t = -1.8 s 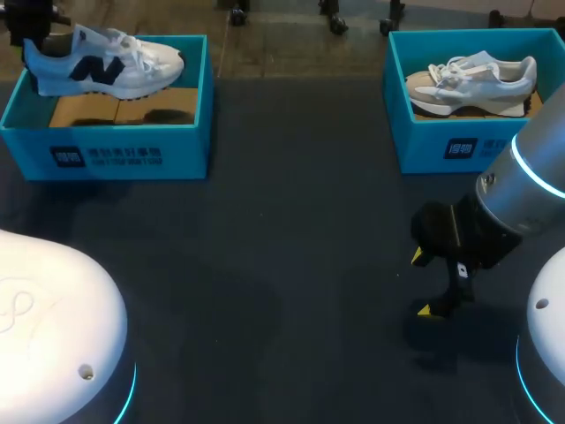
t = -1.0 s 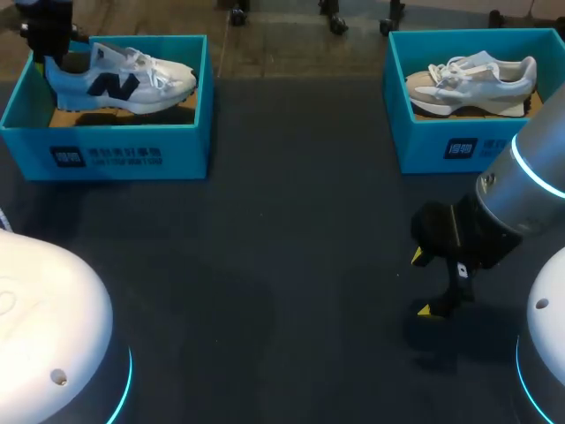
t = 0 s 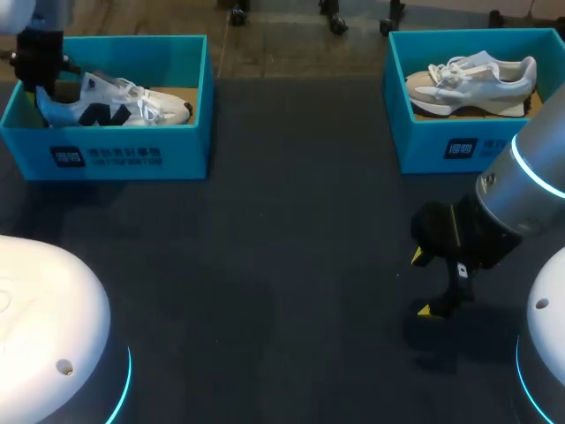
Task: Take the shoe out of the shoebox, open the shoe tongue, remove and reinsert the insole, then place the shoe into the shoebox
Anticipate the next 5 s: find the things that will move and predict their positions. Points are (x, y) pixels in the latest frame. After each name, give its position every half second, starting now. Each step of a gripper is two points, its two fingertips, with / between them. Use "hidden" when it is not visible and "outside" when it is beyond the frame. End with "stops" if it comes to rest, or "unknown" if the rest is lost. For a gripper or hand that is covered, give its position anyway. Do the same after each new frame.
white sneaker with black logo: (113, 107) (112, 117) (115, 121) (116, 124) (118, 127) stops
robot's left gripper: (41, 102)/(35, 101) (40, 114)/(34, 113) (45, 121)/(40, 120) (53, 128)/(48, 127) (62, 130)/(42, 127) (75, 116)/(31, 112) (50, 86)/(2, 84) (38, 83)/outside stops
robot's right gripper: (424, 315)/(419, 269) (424, 315)/(419, 269) (424, 315)/(419, 269) (424, 315)/(419, 269) (424, 315)/(419, 269) (424, 315)/(419, 269) (424, 315)/(419, 269) (426, 311)/(421, 265) (473, 220)/(489, 185) (478, 192)/(507, 161) (520, 136)/(559, 106)

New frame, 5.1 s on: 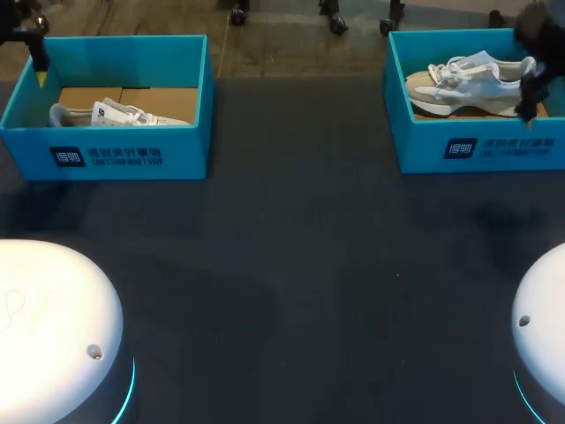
robot's right gripper: (528, 121)/outside (532, 89)/outside (543, 78)/outside (524, 49)/outside (520, 43)/(563, 40) (524, 45)/outside (516, 52)/(558, 47) (511, 60)/(552, 54) (511, 68)/(547, 63) (515, 71)/(548, 67) (514, 78)/(549, 76)

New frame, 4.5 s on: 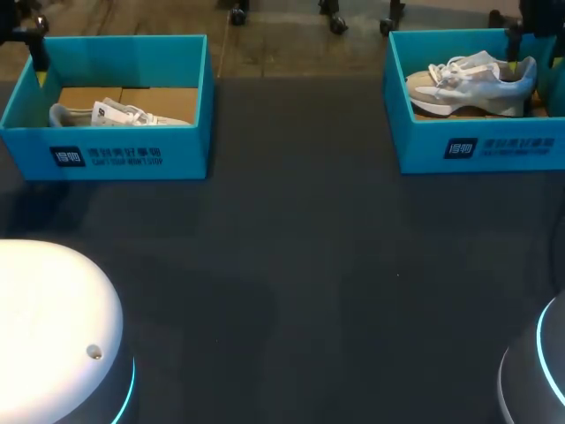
white and beige sneaker: (473, 87) (473, 87) (473, 87) (473, 87) (469, 84) (468, 77) (477, 54) (490, 32) (498, 20) (488, 32) (478, 44)
robot's right gripper: (515, 71)/(548, 67) (514, 78)/(549, 76) (511, 85)/(543, 83) (508, 89)/(539, 88) (513, 93)/(531, 93) (520, 88)/(527, 88) (540, 62)/(548, 61) (559, 35)/outside outside outside outside

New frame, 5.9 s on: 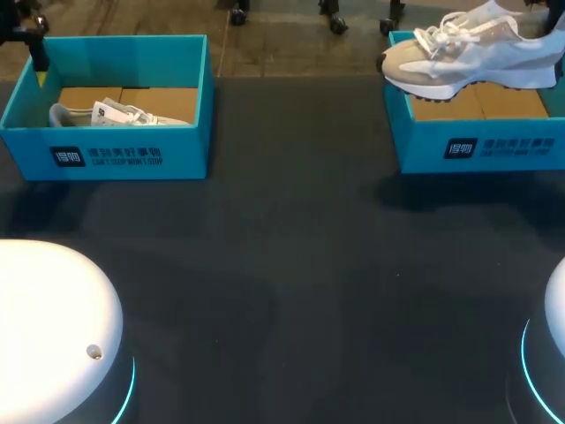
white and beige sneaker: (474, 55) (467, 57) (442, 89) (412, 128) (380, 168) (356, 195) (336, 212) (300, 254) (289, 268) (278, 281) (273, 292)
robot's right gripper: (558, 52)/outside (551, 60)/(561, 58) (520, 99)/(530, 97) (521, 102)/(531, 100) (472, 171)/(481, 170) (448, 185)/(457, 184) (422, 212)/(431, 211) (384, 251)/(393, 250) (371, 256)/(379, 255) (360, 281)/(369, 280) (355, 289)/(363, 288)

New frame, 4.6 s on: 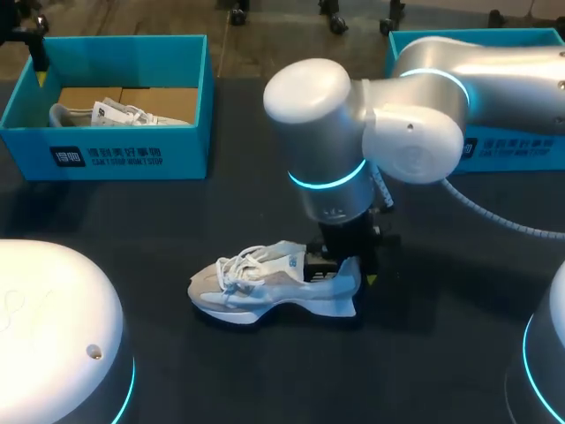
robot's right gripper: (359, 283)/(367, 283) (354, 289)/(363, 288) (351, 293)/(360, 292) (344, 296)/(365, 295) (322, 282)/(372, 276) (337, 262)/(379, 242) (357, 259)/(383, 225) (379, 262)/(385, 217) (396, 271)/(393, 221) (398, 273)/(393, 225) (409, 284)/(404, 237)

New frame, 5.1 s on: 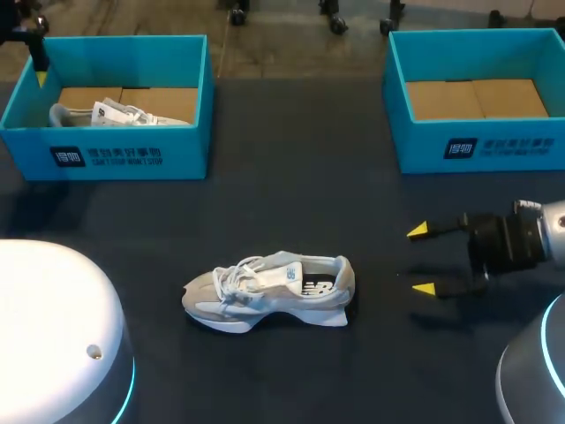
robot's right gripper: (413, 287)/(409, 241) (412, 301)/(409, 256) (375, 305)/(372, 261) (353, 312)/(353, 268) (340, 312)/(342, 269) (334, 312)/(336, 269) (327, 312)/(328, 269) (319, 314)/(322, 271) (311, 316)/(315, 272) stops

